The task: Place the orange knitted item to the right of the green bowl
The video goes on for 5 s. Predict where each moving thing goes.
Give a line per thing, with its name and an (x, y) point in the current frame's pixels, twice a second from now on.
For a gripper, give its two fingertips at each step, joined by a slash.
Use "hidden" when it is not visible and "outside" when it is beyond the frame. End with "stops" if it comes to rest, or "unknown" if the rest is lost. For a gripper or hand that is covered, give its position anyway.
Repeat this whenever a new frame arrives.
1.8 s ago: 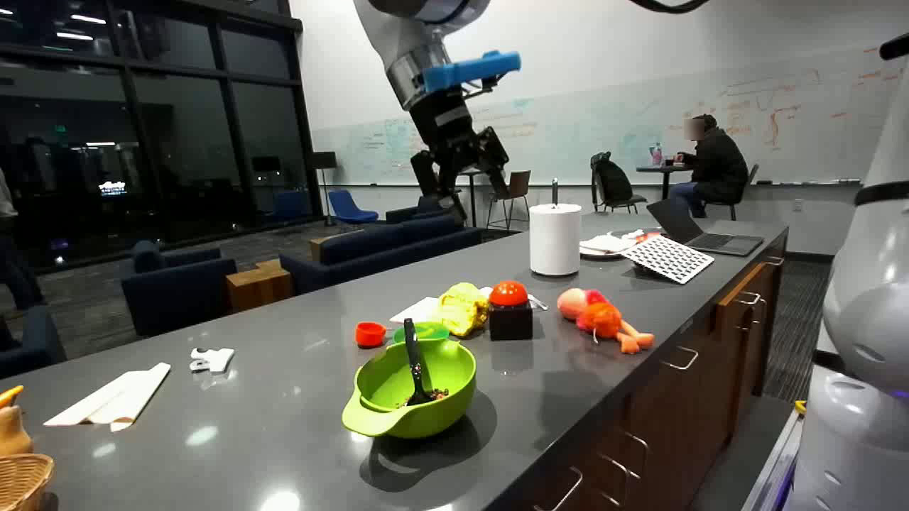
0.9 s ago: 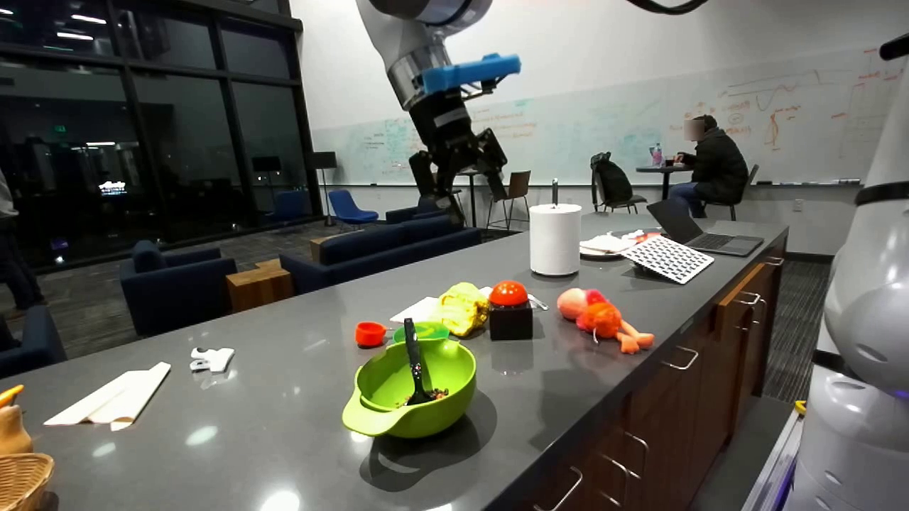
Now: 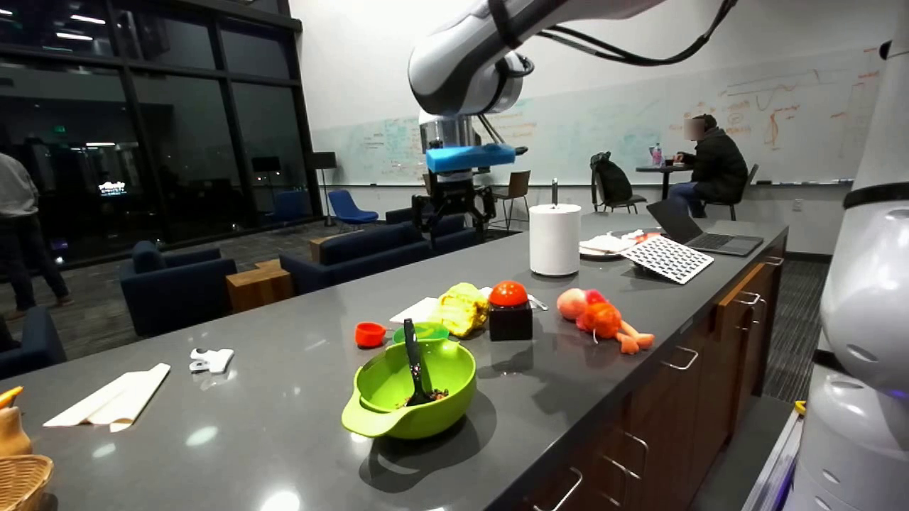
gripper: (479, 244)/(436, 252) (481, 246)/(438, 254) (479, 257)/(438, 265) (475, 273)/(438, 282) (472, 275)/(437, 283) (474, 280)/(439, 289) (476, 297)/(442, 305) (475, 306)/(442, 313) (472, 314)/(450, 318) (458, 309)/(455, 310) (455, 305)/(453, 305)

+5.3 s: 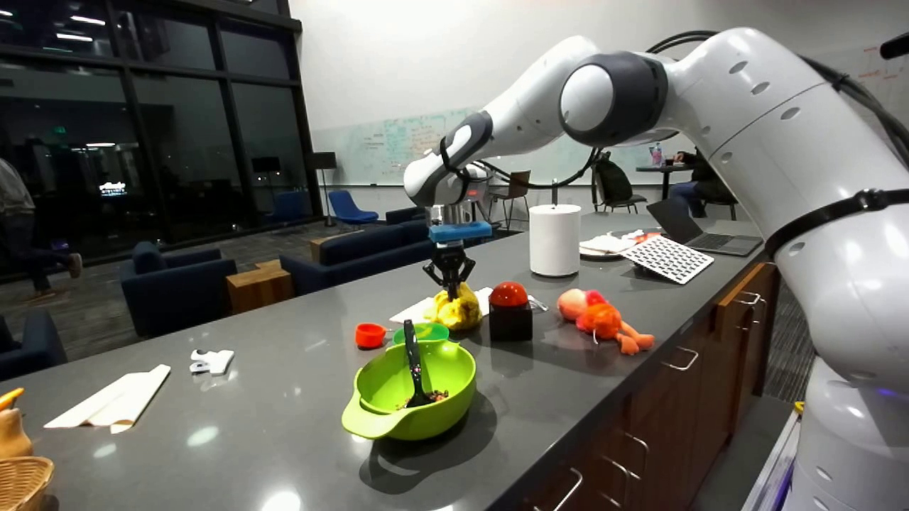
yellow-orange knitted item: (454, 308) (451, 292) (462, 269) (490, 255) (519, 249) (559, 301) (551, 342) (530, 371) (526, 380) stops
gripper: (454, 299)/(452, 300) (454, 264)/(452, 264) (454, 230)/(452, 230) (471, 194)/(469, 194) (516, 202)/(513, 202) (557, 249)/(555, 250) (550, 292)/(547, 293) (519, 325)/(513, 326) (510, 315)/(480, 321) (520, 306)/(474, 309) (557, 335)/(514, 334)

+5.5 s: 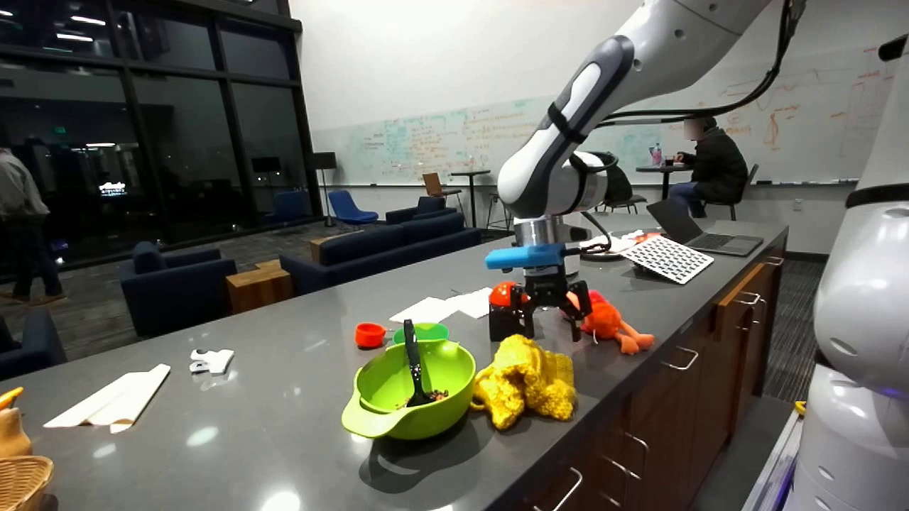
yellow-orange knitted item: (525, 380) (525, 380) (525, 381) (524, 382) (527, 376) (532, 363) (534, 359) (535, 365) stops
gripper: (575, 341)/(532, 338) (576, 351)/(533, 346) (565, 363)/(524, 353) (553, 370)/(519, 361) (541, 346)/(531, 346) (552, 294)/(549, 294) (549, 285)/(547, 286) (556, 288)/(539, 294) (545, 282)/(504, 292) (515, 318)/(471, 317) (511, 335)/(490, 334)

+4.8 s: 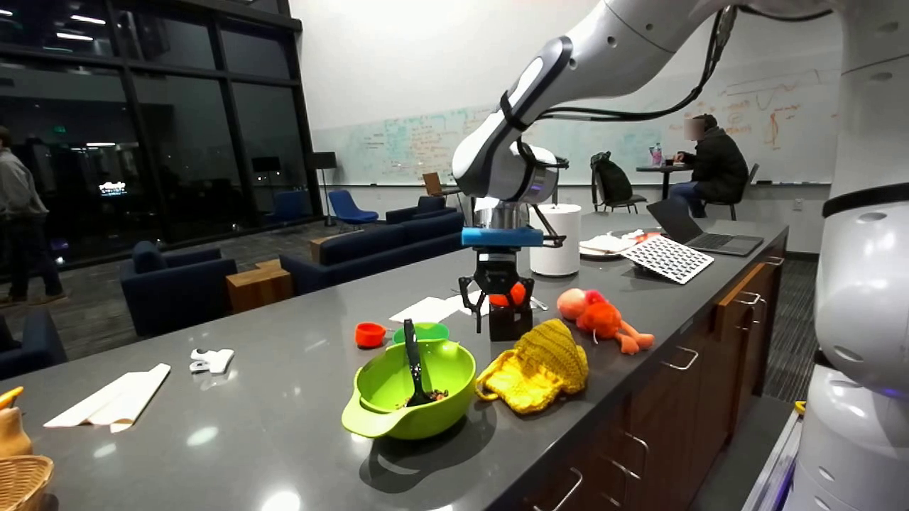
gripper: (511, 334)/(480, 333) (518, 342)/(515, 342) (546, 346)/(546, 346) (543, 355)/(543, 355) (533, 370)/(532, 370) (516, 382)/(515, 382) (488, 385)/(488, 385) (484, 382)/(474, 383) (520, 338)/(488, 346) (543, 306)/(501, 318) (556, 318)/(515, 327)

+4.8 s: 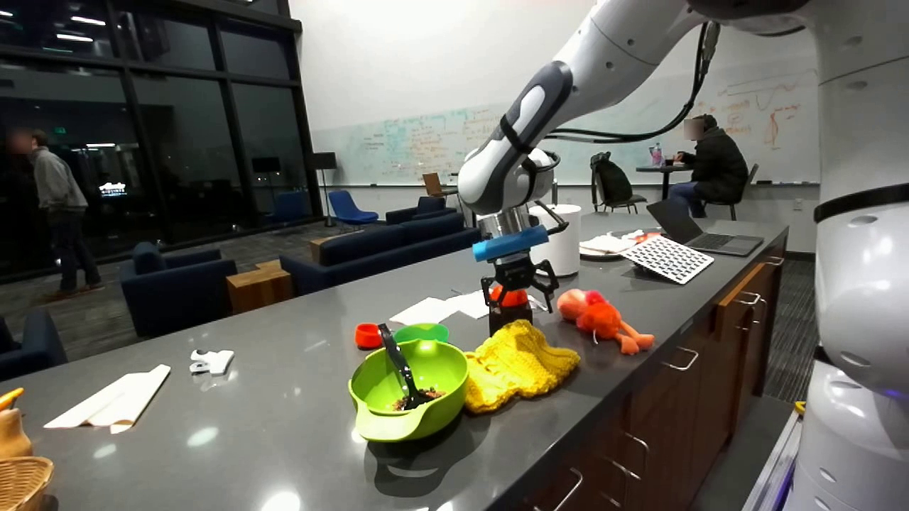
gripper: (549, 312)/(508, 323) (563, 325)/(521, 333) (558, 342)/(516, 344) (556, 350)/(514, 350) (553, 350)/(515, 351) (538, 349)/(523, 350) (542, 344)/(538, 344) (559, 336)/(547, 339) (572, 317)/(539, 324) (603, 320)/(558, 327) (598, 336)/(552, 339)

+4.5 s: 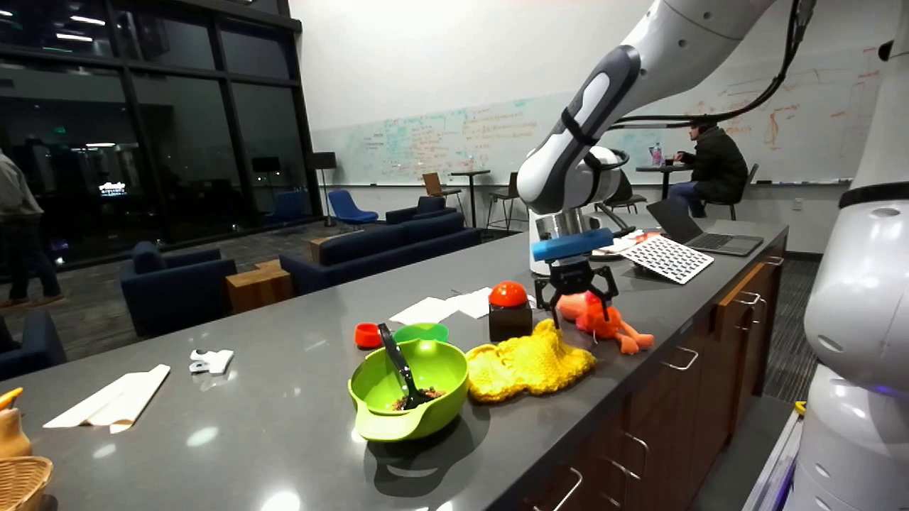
yellow-orange knitted item: (531, 365) (531, 365) (530, 366) (527, 366) (524, 365) (528, 361) (533, 355) (528, 351) (516, 358) (508, 368) (505, 375)
gripper: (604, 321)/(559, 328) (597, 337)/(551, 340) (591, 354)/(545, 354) (583, 363)/(545, 362) (567, 362)/(554, 361) (570, 347)/(566, 347) (573, 315)/(569, 317) (546, 303)/(542, 306) (518, 319)/(513, 322) (497, 339)/(493, 341) (483, 355)/(478, 357)

